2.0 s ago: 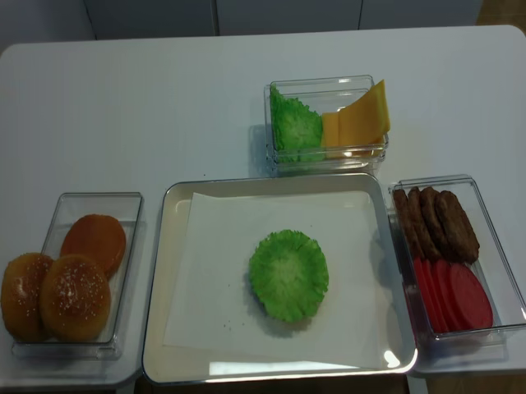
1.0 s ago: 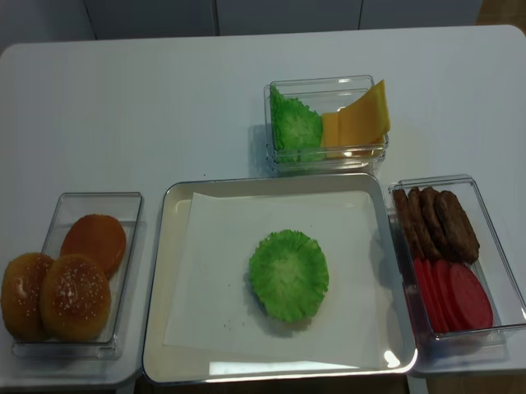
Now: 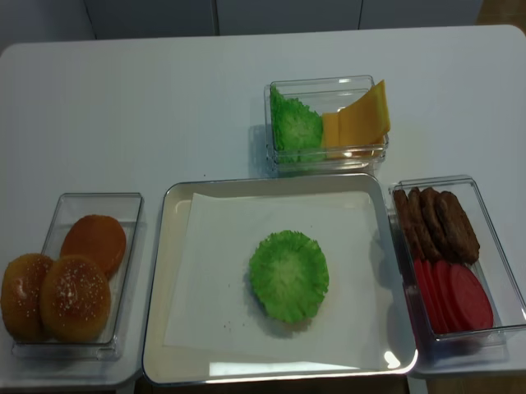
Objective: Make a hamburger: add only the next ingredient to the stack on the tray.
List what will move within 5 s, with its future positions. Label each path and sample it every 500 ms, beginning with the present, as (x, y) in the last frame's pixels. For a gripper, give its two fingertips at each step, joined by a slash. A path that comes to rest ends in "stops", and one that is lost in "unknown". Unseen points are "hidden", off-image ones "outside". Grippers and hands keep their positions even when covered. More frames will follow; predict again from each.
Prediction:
red tomato slice: (432, 295) (432, 295) (432, 295) (432, 295) (432, 295) (433, 295) (434, 295) (435, 293) (436, 261) (440, 207) (399, 202)
black robot gripper: outside outside (480, 274)/(501, 271) (444, 281)/(466, 278) (418, 286)/(439, 284) (421, 287)/(439, 285) (428, 285)/(435, 284) (429, 280)/(436, 279) (431, 241)/(438, 240) (436, 184)/(444, 183) (375, 190)/(383, 189)

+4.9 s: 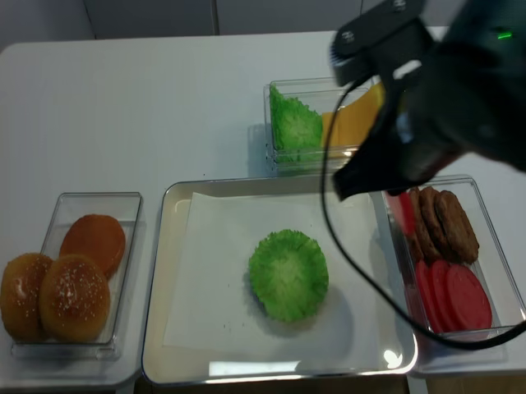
red tomato slice: (399, 202) hidden hidden hidden hidden hidden hidden hidden hidden hidden (296, 269)
black robot gripper: (394, 182)/(403, 181) (315, 216)/(321, 211) (288, 245)/(293, 239) (284, 260)/(289, 253) (287, 264)/(290, 257) (288, 267)/(291, 260) (288, 269)/(291, 261) (288, 271)/(291, 263) (284, 276)/(294, 256) (271, 270)/(285, 244) (256, 238)/(284, 209)

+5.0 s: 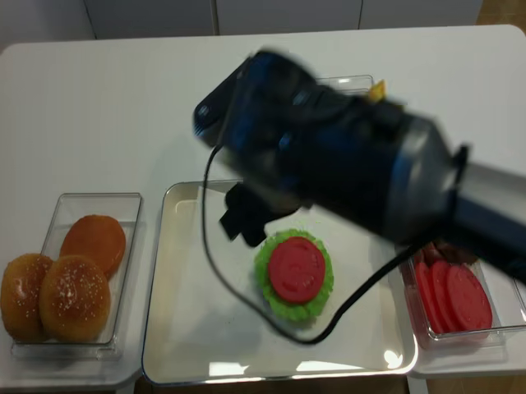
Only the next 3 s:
black robot gripper: (256, 238)/(284, 209) (372, 123)/(408, 100) outside outside outside outside outside

